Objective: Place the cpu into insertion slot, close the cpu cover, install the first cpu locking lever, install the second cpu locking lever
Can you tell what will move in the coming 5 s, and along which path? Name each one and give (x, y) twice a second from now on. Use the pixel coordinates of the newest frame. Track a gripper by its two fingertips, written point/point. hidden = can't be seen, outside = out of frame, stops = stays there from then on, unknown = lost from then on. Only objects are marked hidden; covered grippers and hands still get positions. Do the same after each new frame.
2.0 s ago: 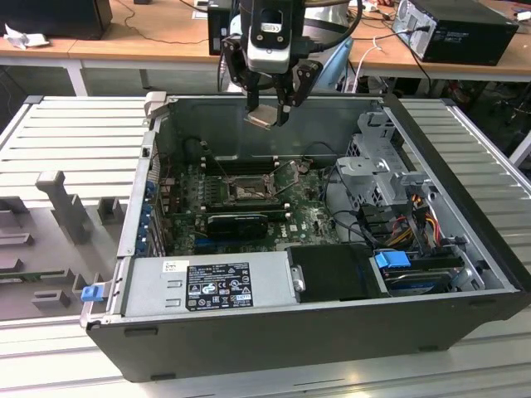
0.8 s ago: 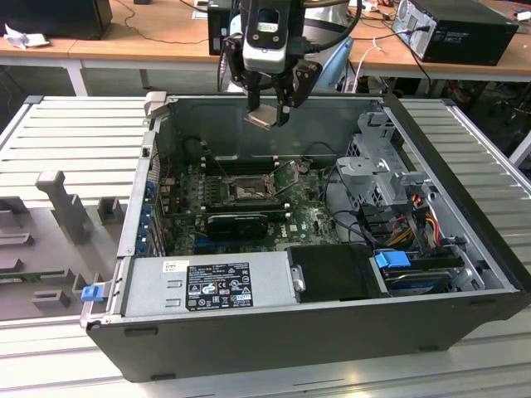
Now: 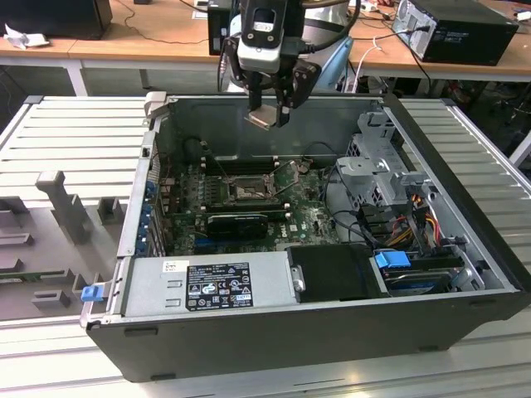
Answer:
gripper: (280, 126)/(257, 113) (280, 127)/(259, 113) (280, 128)/(260, 113) (280, 128)/(261, 113) (280, 129)/(262, 113) (280, 129)/(263, 113) (279, 130)/(264, 114) (279, 130)/(265, 114) (278, 131)/(267, 114) stops

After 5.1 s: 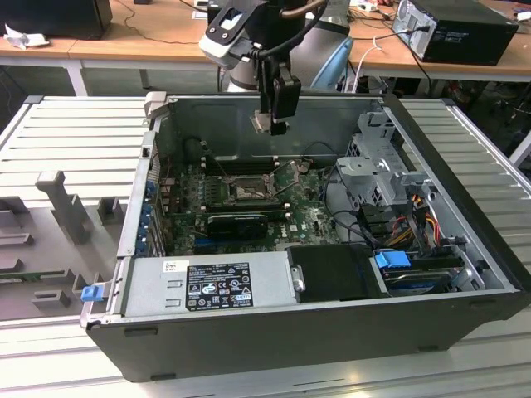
silver cpu chip: (265, 122) (265, 128) (264, 134) (264, 140) (262, 145) (261, 153) (260, 160) (260, 161) (259, 163) stops
gripper: (277, 136)/(268, 118) (276, 141)/(268, 123) (275, 148)/(267, 130) (275, 153)/(267, 135) (273, 159)/(267, 141) (271, 167)/(265, 149) (270, 173)/(264, 155) (270, 175)/(264, 157) (268, 176)/(263, 158) (268, 177)/(262, 159) (265, 180)/(260, 162)

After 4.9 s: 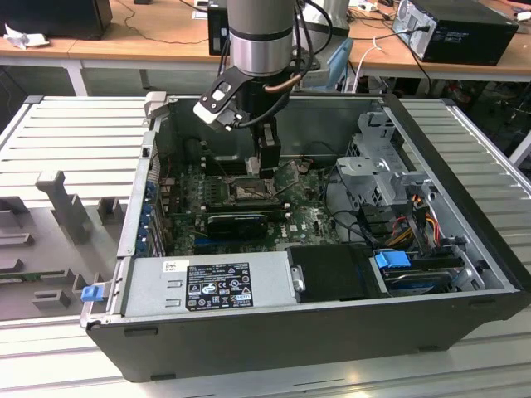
silver cpu chip: (258, 166) (257, 169) (256, 172) (255, 175) (254, 177) (254, 177) (252, 179) (251, 182) (249, 184) stops
gripper: (266, 179)/(261, 161) (262, 184)/(258, 166) (261, 187)/(259, 169) (261, 188)/(259, 170) (260, 191)/(258, 173) (259, 188)/(257, 171) (255, 190)/(254, 173) (254, 194)/(252, 177) (253, 197)/(252, 180) stops

